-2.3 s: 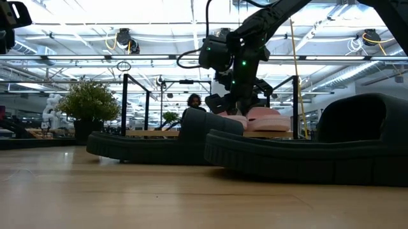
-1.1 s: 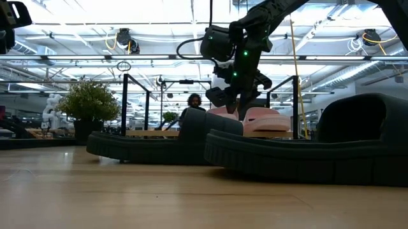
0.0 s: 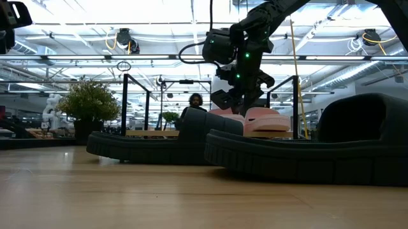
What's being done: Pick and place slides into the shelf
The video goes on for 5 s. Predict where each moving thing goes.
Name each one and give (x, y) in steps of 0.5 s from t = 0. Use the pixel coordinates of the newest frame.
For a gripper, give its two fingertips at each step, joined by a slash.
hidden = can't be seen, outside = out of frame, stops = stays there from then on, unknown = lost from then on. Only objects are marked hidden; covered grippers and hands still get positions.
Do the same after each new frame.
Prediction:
robot's left gripper: outside outside outside outside outside outside outside outside (79, 24)/(71, 12) (147, 75)/(144, 70) (173, 69)/(171, 64)
robot's right gripper: (236, 114)/(244, 110) (238, 114)/(246, 109) (242, 114)/(248, 110) (240, 114)/(247, 110) (238, 115)/(245, 111) (236, 106)/(243, 103) (223, 73)/(232, 72) outside/(199, 6) outside outside outside

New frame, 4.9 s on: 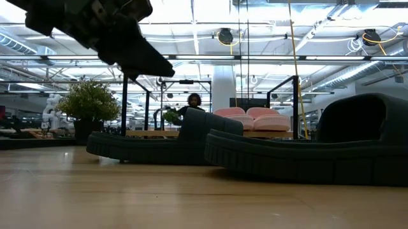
robot's left gripper: (171, 73)/(169, 68) (158, 76)/(157, 70) (133, 17)/(130, 7) (149, 1)/outside (168, 49)/(168, 43) (164, 56)/(160, 55) (176, 70)/(171, 71) (177, 92)/(165, 103) (184, 86)/(172, 99) (190, 101)/(177, 118) (196, 114)/(185, 129)

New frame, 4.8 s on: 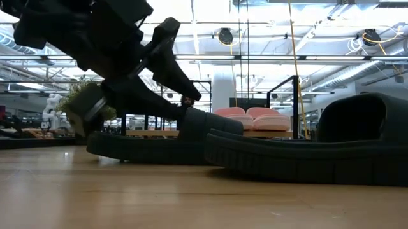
black slide sandal: (178, 141) (178, 131) (173, 76) (174, 41) (178, 59) (185, 44) (181, 64) (178, 79) (171, 93) (161, 107) (161, 110)
robot's left gripper: (196, 100)/(184, 118) (202, 118)/(201, 120) (186, 48)/(186, 49) (185, 23)/(185, 23) (187, 46)/(187, 46) (193, 30)/(193, 30) (188, 41)/(188, 41) (189, 64)/(189, 64) (184, 83)/(184, 83) (171, 96)/(171, 96) (170, 101)/(170, 101)

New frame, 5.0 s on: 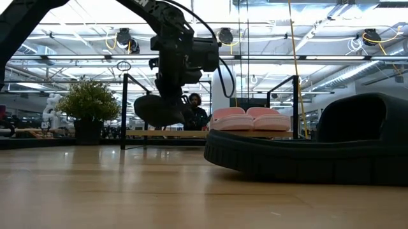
black slide sandal: (161, 110) (160, 113) (159, 117) (157, 119) (156, 119) (155, 118) (155, 115) (155, 115) (154, 116) (152, 117) (150, 119)
robot's left gripper: (170, 101)/(170, 101) (167, 103)/(167, 103) (167, 110)/(167, 110) (164, 111)/(164, 111) (163, 111)/(163, 111) (165, 107)/(165, 107) (163, 103)/(163, 103) (162, 106)/(163, 106) (162, 106)/(162, 106) (161, 107)/(161, 107) (159, 113)/(159, 113)

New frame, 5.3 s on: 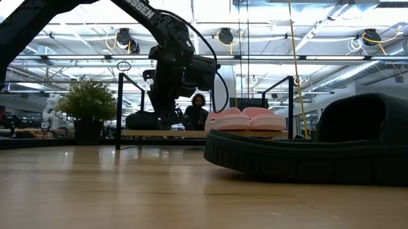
robot's left gripper: (160, 114)/(160, 115) (160, 113)/(162, 117) (161, 108)/(165, 116) (159, 107)/(167, 118) (164, 102)/(171, 116) (178, 85)/(187, 95) (188, 69)/(198, 73) (260, 53)/(293, 21) (295, 61)/(340, 7) (319, 87)/(359, 39) (344, 111)/(383, 62)

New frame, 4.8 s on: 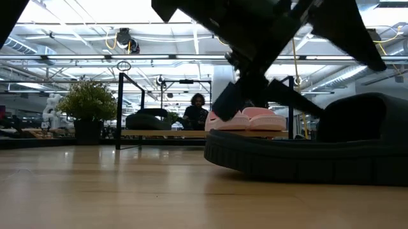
black slide sandal: (323, 148) (330, 144) (340, 147) (340, 147) (340, 147) (342, 135) (318, 79) (209, 9) (194, 17) (193, 46) (187, 75)
robot's left gripper: (334, 116)/(376, 66) (352, 97)/(369, 77) (355, 90)/(356, 90) (341, 107)/(357, 89) (358, 105)/(382, 77) outside (366, 38)/(367, 38) outside (204, 1)/(204, 0) (201, 27)/(201, 27) (191, 62)/(191, 62)

